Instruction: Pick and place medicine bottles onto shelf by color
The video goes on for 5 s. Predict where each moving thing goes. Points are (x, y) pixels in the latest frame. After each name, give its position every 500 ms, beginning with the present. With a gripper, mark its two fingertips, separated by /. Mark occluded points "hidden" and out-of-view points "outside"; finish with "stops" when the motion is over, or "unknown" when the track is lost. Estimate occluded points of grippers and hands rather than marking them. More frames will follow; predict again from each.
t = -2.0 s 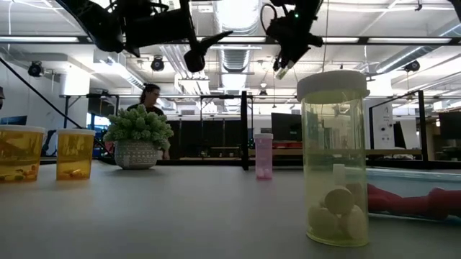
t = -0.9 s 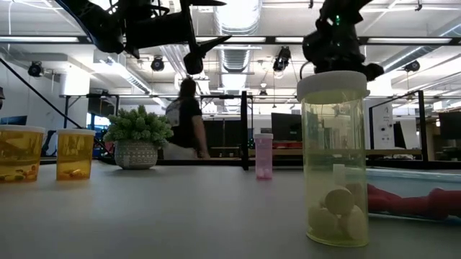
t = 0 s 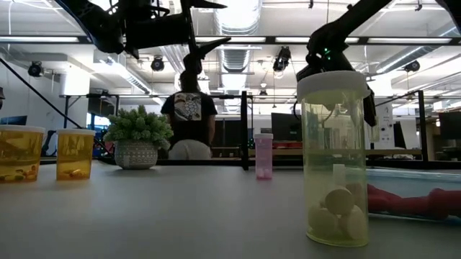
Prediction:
small pale yellow pill bottle: (373, 129) (359, 130) (359, 131) (361, 132) (364, 134) (366, 135) (369, 136) (371, 136) (371, 137) (369, 137) (367, 137)
robot's right gripper: (375, 124)/(377, 124) (364, 131)/(366, 130) (361, 132)/(363, 132) (367, 132)/(369, 132) (369, 132)/(369, 132) (372, 132)/(371, 132) (380, 133)/(379, 133) (376, 134)/(376, 134) (373, 135)/(373, 135) (370, 136)/(370, 136) (368, 134)/(369, 134)

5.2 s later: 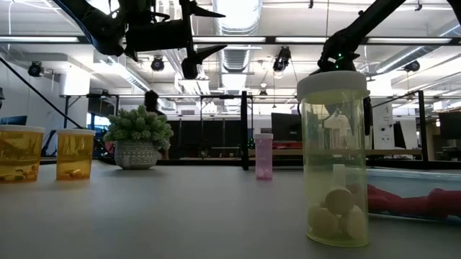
robot's left gripper: (225, 43)/(224, 17) (225, 43)/(224, 17) (225, 43)/(224, 17) (225, 43)/(224, 17) (225, 43)/(224, 17) (225, 43)/(224, 17) (225, 44)/(223, 18) (225, 44)/(223, 18) (228, 34)/(223, 5) outside outside
robot's right gripper: (366, 135)/(367, 135) (368, 135)/(368, 135) (369, 135)/(369, 134) (370, 135)/(370, 135) (370, 136)/(370, 135) (369, 127)/(369, 126) (357, 108)/(359, 107) (350, 91)/(354, 91) (312, 64)/(317, 69) (284, 18)/(290, 33) (283, 74)/(283, 80)

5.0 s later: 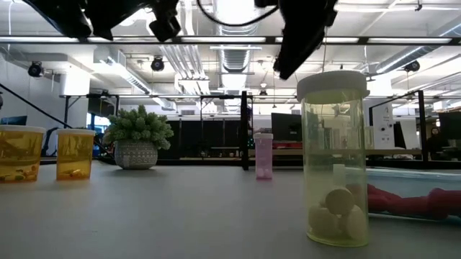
pink pill bottle: (264, 156) (264, 156) (264, 156) (264, 156) (272, 148) (299, 117) (324, 121) (332, 129) (336, 133) (338, 134) (338, 137)
robot's left gripper: outside outside outside outside outside outside (201, 7)/outside (200, 16)/outside (199, 20)/outside stops
robot's right gripper: (283, 74)/(283, 80) (265, 122)/(264, 120) (260, 143)/(261, 139) (261, 146)/(263, 146) (266, 134)/(267, 135) (296, 102)/(298, 103) (316, 120)/(321, 120) (328, 126)/(332, 125) (334, 127)/(339, 126) (335, 128)/(339, 127) (336, 134)/(341, 133)

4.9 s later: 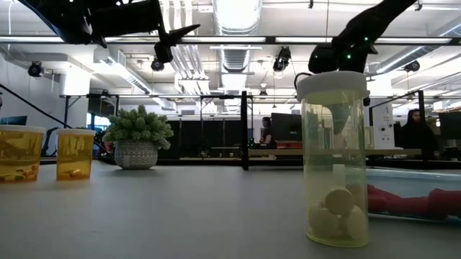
robot's left gripper: (198, 22)/outside (198, 22)/outside (198, 23)/outside (198, 23)/outside (198, 24)/outside (198, 24)/outside (198, 24)/outside (200, 10)/outside (205, 19)/outside outside outside
robot's right gripper: (337, 134)/(341, 132) (340, 133)/(344, 132) (340, 134)/(344, 132) (337, 133)/(342, 132) (344, 134)/(349, 131) (343, 134)/(348, 131) (336, 117)/(342, 115) (313, 82)/(320, 85) (291, 60)/(299, 66) (290, 41)/(297, 49) (296, 30)/(300, 40)

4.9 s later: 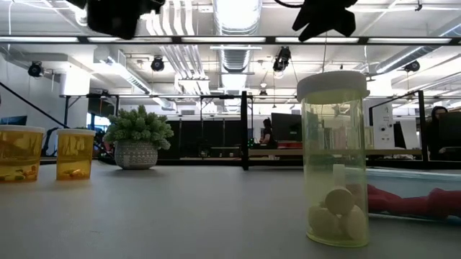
wide amber pill bottle: (19, 153) (19, 153) (19, 153) (19, 153) (19, 153) (17, 149) (91, 69) (204, 52) (265, 34) (272, 26) (276, 36)
robot's left gripper: outside outside outside outside/(6, 145) (1, 147)/(36, 147) (9, 141)/(33, 140) (74, 67)/(99, 52) (206, 59)/(226, 44) (259, 45)/(275, 29) (262, 31)/(275, 18) (264, 34)/(275, 24)
robot's right gripper: (295, 31)/(300, 41) (297, 31)/(300, 40) (297, 32)/(299, 39) (295, 30)/(297, 39) (292, 28)/(295, 37) (293, 29)/(296, 37) (301, 28)/(302, 36) (318, 36)/(319, 43) (308, 29)/(309, 36) (297, 16)/(297, 24) (302, 22)/(305, 27)

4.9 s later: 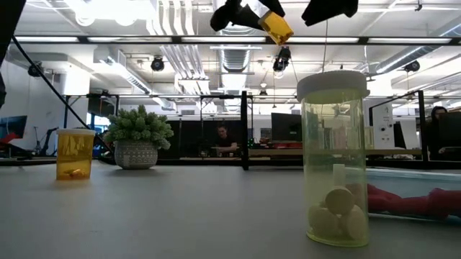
wide amber pill bottle: (276, 27) (274, 68) (272, 66) (268, 63) (263, 54) (267, 44) (273, 34) (276, 30) (279, 32) (285, 48) (292, 64)
robot's left gripper: (266, 30)/(278, 19) (265, 68)/(275, 60) (265, 78)/(275, 70) (263, 63)/(271, 51) (254, 57)/(262, 44) (260, 47)/(268, 33) (268, 35)/(275, 20) (268, 35)/(275, 19) (271, 32)/(280, 10) (261, 43)/(271, 22) (239, 32)/(248, 10)
robot's right gripper: (303, 20)/(306, 25) (301, 31)/(305, 35) (297, 53)/(302, 56) (299, 59)/(303, 63) (286, 32)/(294, 43) (279, 29)/(283, 36) (273, 40)/(277, 45) (272, 43)/(275, 47) (277, 42)/(281, 46) (297, 52)/(301, 53) (283, 77)/(291, 79)

